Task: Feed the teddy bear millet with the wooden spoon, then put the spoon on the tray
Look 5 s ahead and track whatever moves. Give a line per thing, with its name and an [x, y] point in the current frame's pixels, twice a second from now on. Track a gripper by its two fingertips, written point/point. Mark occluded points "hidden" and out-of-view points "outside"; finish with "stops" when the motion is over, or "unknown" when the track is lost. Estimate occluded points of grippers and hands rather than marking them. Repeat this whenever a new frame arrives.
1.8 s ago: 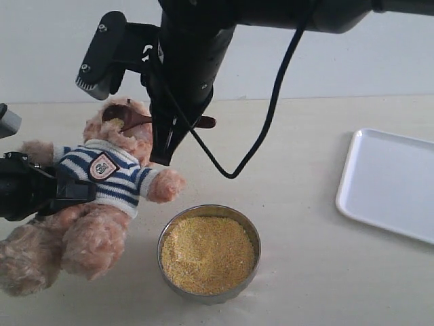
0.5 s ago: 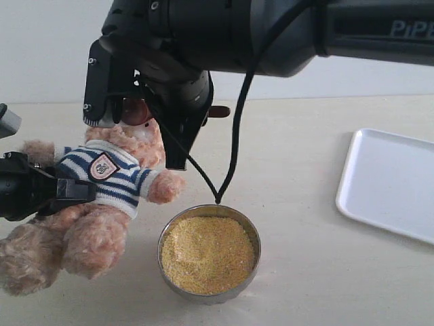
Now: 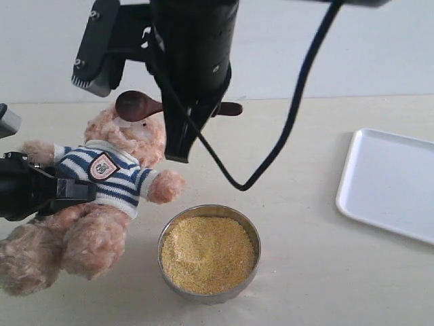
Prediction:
dark wooden spoon: [175, 107] [186, 83] [258, 134] [256, 178] [254, 222] [248, 238] [243, 237] [239, 242] [240, 244] [250, 236] [261, 219]
robot's right gripper: [193, 119]/[196, 107] [206, 97]/[211, 84] [269, 149]/[275, 139] [272, 229]/[278, 218] [266, 236]/[270, 223] [261, 253]/[264, 240] [255, 252]/[258, 238] [251, 259]/[254, 246] [250, 262]/[254, 249] [262, 251]/[265, 237] [275, 231]/[280, 219]

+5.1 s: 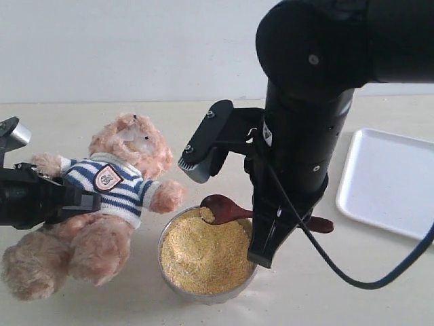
dark wooden spoon: [263, 216] [244, 173] [176, 121] [178, 124] [180, 127] [180, 129] [177, 130] [180, 128] [178, 129] [178, 128] [187, 116]
robot's right gripper: [275, 230]/[279, 218] [259, 189]/[264, 177] [189, 137]/[197, 127] [178, 119]/[187, 114] [182, 137]/[190, 131] [196, 143]/[202, 135] [190, 145]/[195, 135] [187, 142]/[191, 131] [191, 143]/[195, 132] [194, 139]/[197, 127] [194, 130]/[199, 119]

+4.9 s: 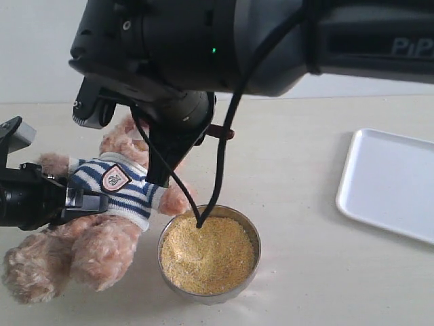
teddy bear in striped sweater: [101, 207] [101, 206] [102, 199] [100, 176] [111, 190] [112, 183] [130, 194] stops
dark wooden spoon: [179, 124] [219, 88] [249, 65] [264, 56] [267, 55] [267, 55] [265, 56] [264, 56] [264, 56] [260, 56] [322, 29]
robot's left gripper: [96, 205]/[110, 204] [96, 205]/[110, 204] [96, 199]/[110, 198] [90, 175]/[104, 175] [102, 191]/[116, 190] [103, 183]/[117, 183] [90, 183]/[133, 181] [59, 144]/[107, 143] outside outside outside
robot's right gripper: [192, 136]/[196, 124] [236, 99]/[243, 90] [266, 76]/[274, 68] [273, 71]/[282, 65] [276, 70]/[284, 64] [276, 70]/[284, 64] [274, 71]/[283, 65] [273, 71]/[282, 65] [271, 71]/[281, 65] [268, 71]/[277, 66] [329, 43]/[341, 36]

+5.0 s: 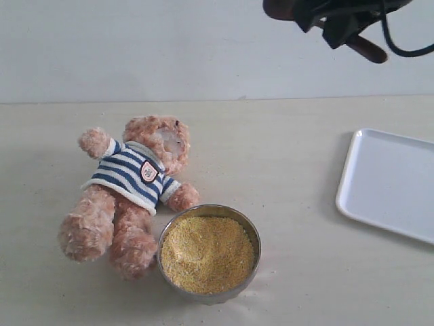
dark wooden spoon: [322, 29] [387, 41] [413, 45] [414, 45] [414, 48] [409, 58] [413, 84] [424, 130] [400, 155] [391, 168] [388, 170]
robot's right gripper: [329, 43]/[341, 36] [421, 70]/outside [421, 76]/outside [420, 77]/[433, 76] [419, 78]/[432, 76] [419, 76]/[432, 74] [395, 116]/[407, 115] [426, 150]/outside [396, 167]/[406, 167] [389, 180]/[401, 180] [385, 179]/[406, 180]

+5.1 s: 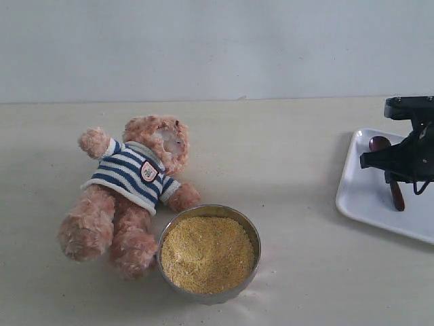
robot's right gripper: [385, 181]/[406, 182] [409, 131]/[432, 132] outside outside outside outside outside stops

